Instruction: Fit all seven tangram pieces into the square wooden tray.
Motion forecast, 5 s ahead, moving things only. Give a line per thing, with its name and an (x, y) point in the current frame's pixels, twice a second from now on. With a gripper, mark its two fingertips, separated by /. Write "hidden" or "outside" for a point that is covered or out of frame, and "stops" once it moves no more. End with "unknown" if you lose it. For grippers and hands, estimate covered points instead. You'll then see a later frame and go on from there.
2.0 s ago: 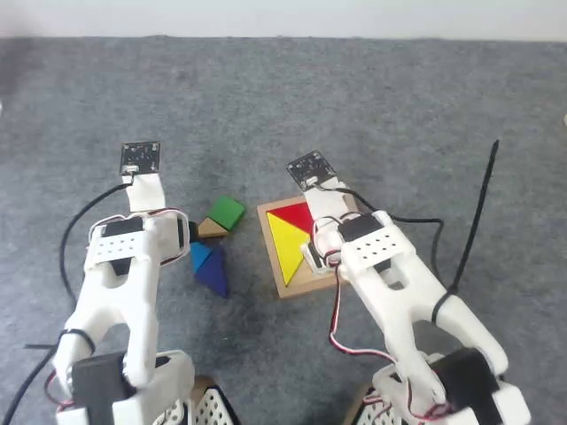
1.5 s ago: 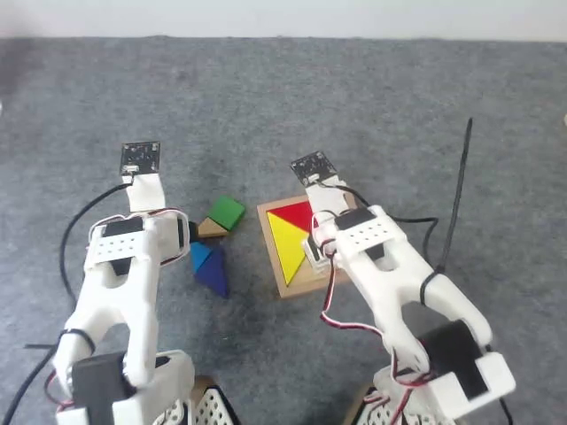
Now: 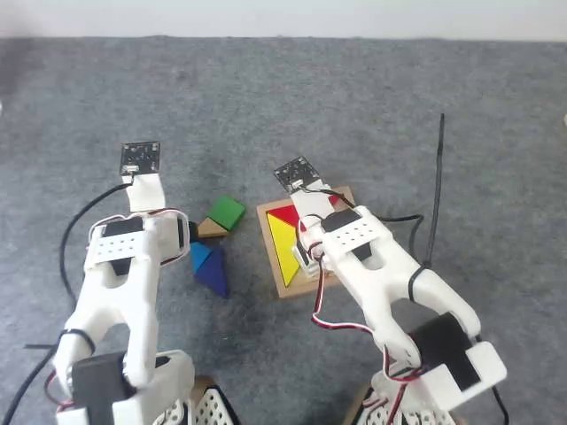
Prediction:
square wooden tray: (315, 241) (313, 240) (312, 239) (312, 239) (312, 239) (307, 241) (294, 249) (287, 259) (294, 262) stops
large red triangle: (308, 213) (303, 213) (301, 213) (301, 213) (301, 213) (296, 216) (285, 223) (277, 233) (284, 235) stops
large yellow triangle: (290, 244) (287, 246) (286, 246) (286, 246) (286, 246) (281, 248) (269, 256) (262, 267) (269, 270) stops
orange parallelogram: hidden hidden hidden (330, 241) (330, 241) (329, 241) (325, 244) (322, 250) stops
right gripper: (314, 256)/(333, 244) (322, 255)/(339, 244) (324, 251)/(341, 242) (318, 242)/(334, 233) (314, 239)/(329, 230) (313, 240)/(327, 233) (311, 241)/(324, 233) (308, 243)/(322, 236) (316, 248)/(328, 240) (312, 252)/(324, 245) (318, 254)/(331, 247)

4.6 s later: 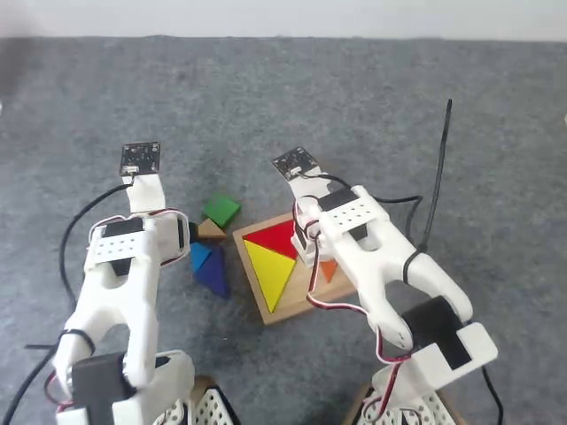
orange parallelogram: (326, 254) (325, 252) (324, 248) (321, 241) (321, 240) (321, 240) hidden hidden (321, 240) stops
small tan triangle: (207, 230) (207, 230) (207, 230) (207, 230) (207, 230) (207, 230) (207, 230) (207, 230) (207, 230) hidden (184, 237)
left gripper: (166, 239)/(196, 234) (166, 239)/(196, 234) (166, 239)/(196, 234) (166, 239)/(196, 234) (166, 239)/(196, 234) (152, 242)/(182, 236) (87, 258)/(113, 246) (70, 275)/(96, 261) (77, 288)/(102, 274) (61, 294)/(84, 277) (61, 294)/(84, 277)
right gripper: (310, 252)/(322, 245) (320, 254)/(333, 247) (327, 252)/(339, 245) (319, 236)/(332, 230) (312, 227)/(325, 220) (292, 228)/(306, 220) (270, 246)/(284, 236) (242, 248)/(257, 233) (219, 236)/(235, 215) (208, 239)/(225, 214) (201, 239)/(220, 213)

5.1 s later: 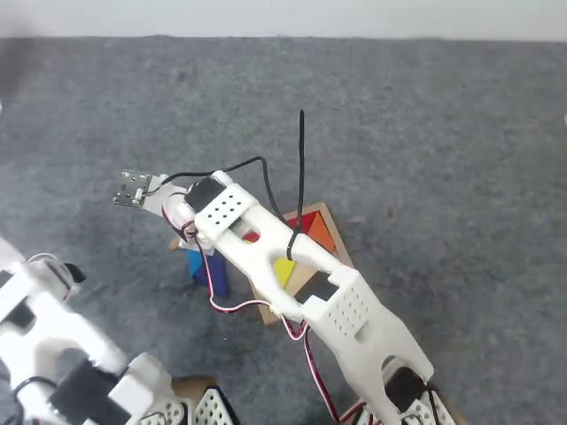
left gripper: (61, 294)/(84, 277) (54, 275)/(79, 259) (106, 219)/(137, 219) (141, 224)/(170, 231) (175, 230)/(203, 243) (177, 232)/(190, 240) (172, 207)/(184, 214) (211, 220)/(221, 227) (278, 258)/(288, 267) (290, 269)/(300, 278) (290, 262)/(301, 271)
right gripper: (200, 238)/(219, 212) (208, 212)/(227, 190) (383, 158)/(408, 147) (392, 221)/(416, 212) (401, 285)/(424, 278) stops

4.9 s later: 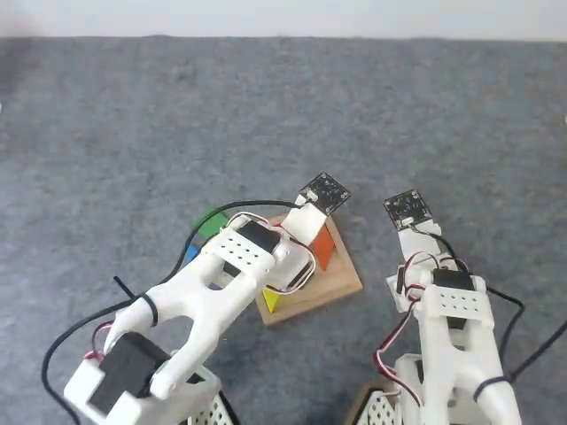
left gripper: (290, 263)/(300, 272) (292, 259)/(302, 267) (292, 261)/(302, 270) (291, 265)/(301, 274) (291, 266)/(301, 276) (291, 265)/(302, 277) (290, 264)/(303, 276) (288, 257)/(302, 270) (243, 231)/(261, 234) (181, 208)/(202, 196) (184, 211)/(205, 201)
right gripper: (398, 285)/(421, 278) (398, 285)/(421, 278) (398, 285)/(421, 278) (398, 285)/(421, 278) (398, 285)/(421, 278) (398, 285)/(421, 278) (398, 285)/(421, 278) (398, 285)/(421, 278) (383, 274)/(404, 265) (331, 262)/(347, 251) (288, 273)/(299, 263)

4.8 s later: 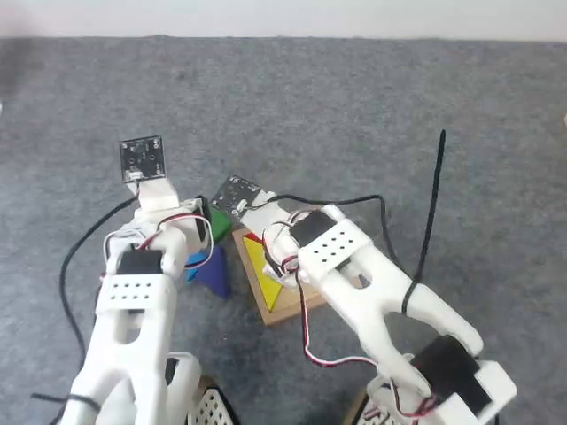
left gripper: (183, 211)/(204, 200) (184, 211)/(206, 202) (184, 211)/(206, 202) (184, 211)/(206, 202) (184, 211)/(206, 202) (184, 211)/(206, 202) (174, 208)/(194, 198) (160, 205)/(181, 193) (147, 202)/(167, 189) (145, 202)/(165, 188) (142, 202)/(161, 188)
right gripper: (286, 270)/(298, 259) (290, 279)/(300, 270) (297, 282)/(307, 272) (308, 276)/(318, 267) (309, 281)/(320, 272) (304, 259)/(314, 250) (307, 251)/(318, 242) (313, 248)/(324, 240) (319, 245)/(330, 237) (318, 236)/(328, 228) (314, 223)/(325, 216)

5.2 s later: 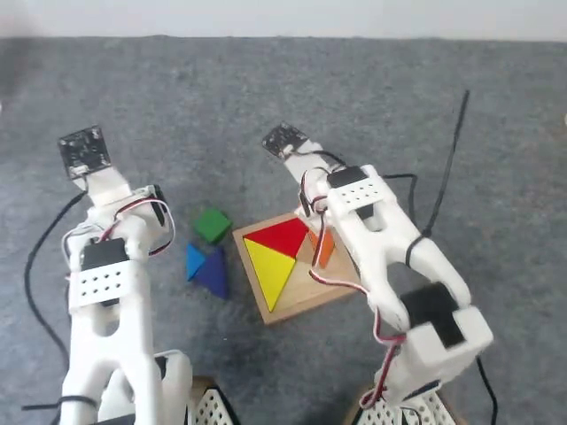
square wooden tray: (296, 262) (296, 262) (296, 262) (296, 262) (296, 262) (296, 262) (296, 262) (296, 260) (305, 234) stops
large red triangle: (285, 236) (285, 236) (285, 236) (285, 236) (285, 236) (285, 236) (285, 235) (286, 234) (291, 210) stops
large yellow triangle: (270, 270) (270, 270) (270, 270) (270, 270) (270, 270) (270, 270) (270, 270) (270, 269) (282, 243) stops
orange parallelogram: (321, 240) (321, 240) (321, 240) (321, 240) (321, 240) (321, 240) (321, 240) (322, 238) (327, 209) hidden hidden
small tan triangle: (308, 254) (308, 254) (308, 254) (308, 254) (308, 254) (308, 254) hidden hidden hidden (316, 225) (316, 225)
green square: (212, 226) hidden hidden hidden hidden hidden hidden hidden hidden (315, 249) (315, 249)
left gripper: (139, 203)/(159, 189) (104, 205)/(122, 190) (68, 207)/(86, 191) (43, 207)/(60, 192) (60, 204)/(77, 189) (74, 202)/(92, 186) (80, 200)/(97, 185) stops
right gripper: (313, 220)/(324, 212) (274, 227)/(288, 212) (235, 233)/(251, 213) (204, 236)/(222, 211) (205, 223)/(224, 200) (224, 228)/(244, 207) (298, 291)/(317, 271) (297, 288)/(315, 267) (299, 272)/(319, 249) (322, 251)/(339, 236) (324, 249)/(339, 235)

